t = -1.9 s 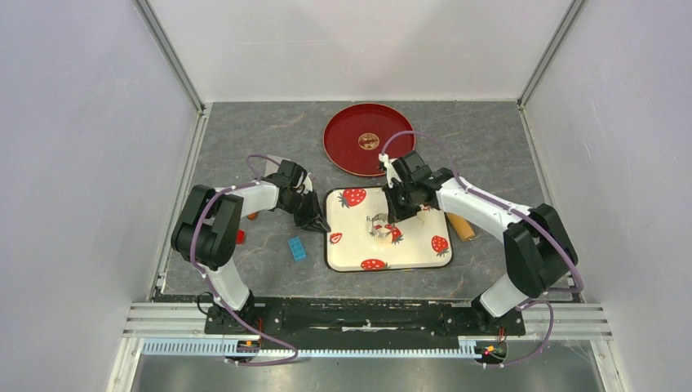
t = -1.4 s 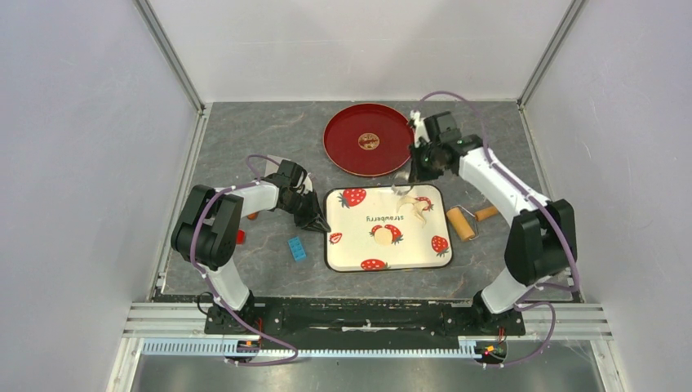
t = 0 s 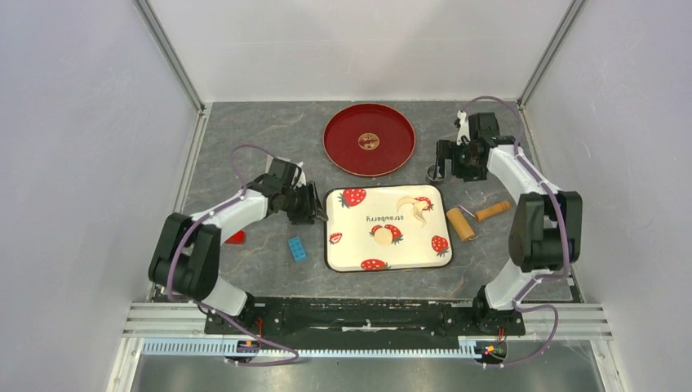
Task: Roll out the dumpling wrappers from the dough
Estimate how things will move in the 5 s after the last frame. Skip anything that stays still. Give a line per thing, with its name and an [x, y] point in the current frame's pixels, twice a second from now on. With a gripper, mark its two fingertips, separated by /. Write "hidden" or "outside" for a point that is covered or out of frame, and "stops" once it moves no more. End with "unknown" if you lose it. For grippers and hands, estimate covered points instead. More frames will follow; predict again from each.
metal scraper with wooden handle: [266, 186] [266, 186] [266, 186] [266, 186] [264, 187] [273, 185] [304, 192] [336, 213] [359, 233] [355, 230] [344, 221]
robot's left gripper: [316, 221]/[327, 218] [297, 191]/[317, 188] [267, 186]/[290, 181] [250, 200]/[272, 194] [264, 201]/[266, 200] [274, 205]/[275, 205] [297, 200]/[299, 201] [329, 231]/[330, 231] [347, 249]/[348, 250] [350, 244]/[351, 245] [341, 235]/[342, 236]
robot's right gripper: [436, 178]/[464, 179] [435, 203]/[463, 204] [428, 211]/[454, 213] [423, 214]/[447, 216] [421, 214]/[446, 216] [422, 216]/[447, 217] [422, 214]/[446, 214] [401, 209]/[424, 205] [386, 213]/[408, 209] [387, 218]/[409, 215] [397, 211]/[422, 206]

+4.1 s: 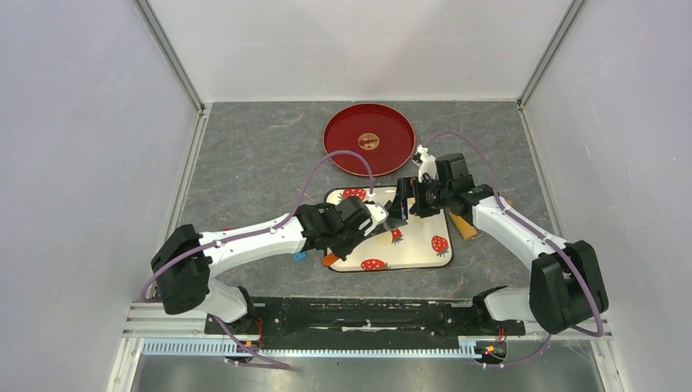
metal scraper with wooden handle: [363, 237] [353, 228] [342, 219] [334, 212] [333, 230] [335, 234] [336, 235] [336, 236] [337, 237] [338, 237] [343, 239]
robot's left gripper: [348, 247]/[349, 248] [350, 244]/[351, 245] [339, 233]/[340, 234] [318, 223]/[319, 224] [320, 237]/[320, 239] [320, 239]/[320, 240] [321, 239]/[322, 240] [321, 241]/[322, 242] [323, 244]/[323, 245] [324, 243]/[324, 244] [330, 243]/[330, 244]
robot's right gripper: [387, 214]/[409, 211] [387, 218]/[410, 215] [399, 213]/[424, 208] [422, 225]/[450, 224] [426, 234]/[454, 232] stops

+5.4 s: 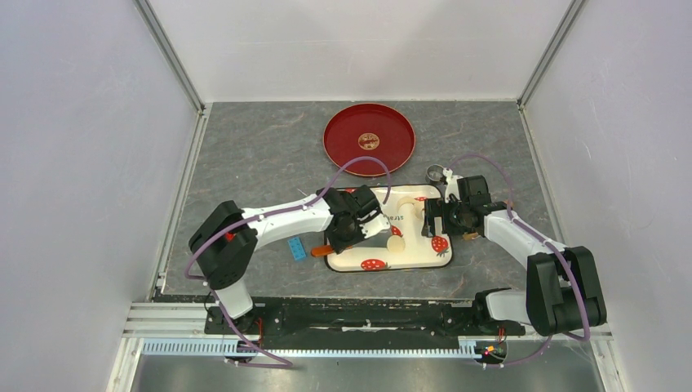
round dough wrapper: [396, 244] [403, 230] [383, 190] [368, 174] [362, 157] hidden hidden hidden [368, 141] stops
metal scraper with wooden handle: [351, 244] [360, 233] [345, 209] [334, 198] [332, 183] [337, 171] [341, 164] [343, 160] [345, 156] [339, 159] [326, 158]
robot's left gripper: [339, 248]/[340, 249] [345, 241]/[345, 242] [331, 220]/[332, 221] [319, 209]/[320, 210] [323, 198]/[324, 199] [332, 181]/[333, 181] [336, 173]/[337, 173] [336, 172]/[337, 173] [338, 167]/[339, 168] [329, 169]/[330, 170] [314, 170]/[316, 170]
robot's right gripper: [422, 232]/[449, 230] [424, 218]/[451, 216] [423, 214]/[449, 211] [402, 208]/[420, 203] [383, 166]/[384, 166] [355, 145]/[355, 145] [357, 142]/[357, 142] [357, 140]/[357, 140] [364, 137]/[364, 137] [364, 139]/[364, 139] [355, 138]/[362, 139]

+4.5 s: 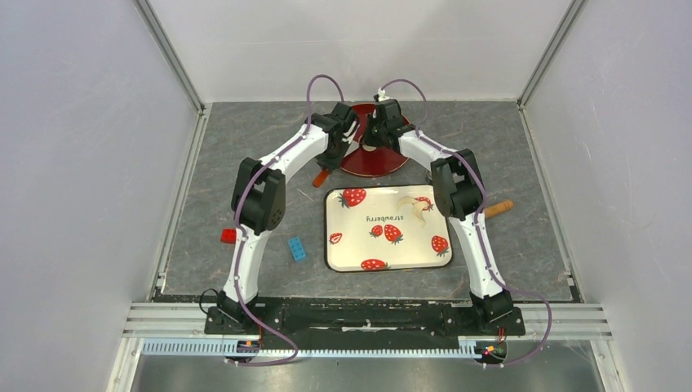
metal scraper with wooden handle: [338, 159] [325, 158] [305, 171] [296, 185] [289, 194] stops
robot's left gripper: [328, 170]/[329, 170] [314, 169]/[315, 170] [300, 186]/[301, 186] [292, 199]/[293, 199] [288, 207]/[289, 207] [286, 203]/[287, 203] [278, 203]/[297, 197] [281, 192]/[296, 185] [256, 191]/[275, 185] [246, 194]/[266, 187] [241, 197]/[263, 190]
robot's right gripper: [364, 139]/[364, 139] [355, 138]/[362, 140] [360, 141]/[380, 142] [396, 168]/[421, 167] [402, 177]/[429, 177] [403, 183]/[429, 183] [403, 186]/[429, 187] [403, 188]/[429, 189] [411, 189]/[438, 189] [431, 190]/[462, 189] [455, 210]/[488, 211]

